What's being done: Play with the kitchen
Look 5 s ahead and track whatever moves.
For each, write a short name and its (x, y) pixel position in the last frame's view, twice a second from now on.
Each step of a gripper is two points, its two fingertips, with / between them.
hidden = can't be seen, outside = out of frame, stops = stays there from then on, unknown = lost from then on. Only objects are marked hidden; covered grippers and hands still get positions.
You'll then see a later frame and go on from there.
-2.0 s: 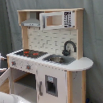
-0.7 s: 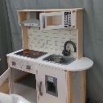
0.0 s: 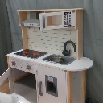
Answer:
white robot gripper: outside outside outside outside outside outside (0, 23)/(7, 35) (5, 18)/(12, 32) (12, 14)/(17, 29) (18, 15)/(22, 30) (22, 19)/(25, 34)

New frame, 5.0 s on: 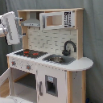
white robot gripper: (22, 19)/(25, 34) (25, 22)/(27, 37) (26, 23)/(27, 38) (28, 26)/(28, 32) (31, 26)/(31, 27) (35, 22)/(35, 24) (39, 21)/(39, 22) (43, 21)/(43, 22) (47, 20)/(47, 22) (47, 20)/(47, 22) (46, 20)/(46, 21)

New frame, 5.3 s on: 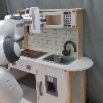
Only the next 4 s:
white toy microwave door: (57, 20) (57, 20) (58, 19) (59, 19) (60, 19) stops
white robot gripper: (46, 20)/(46, 21) (45, 19)/(45, 21) (45, 19)/(45, 20) (47, 18)/(47, 19) (47, 17)/(47, 18) (46, 15)/(46, 16) (44, 14)/(44, 15) (42, 13)/(42, 14) (39, 11)/(39, 13)

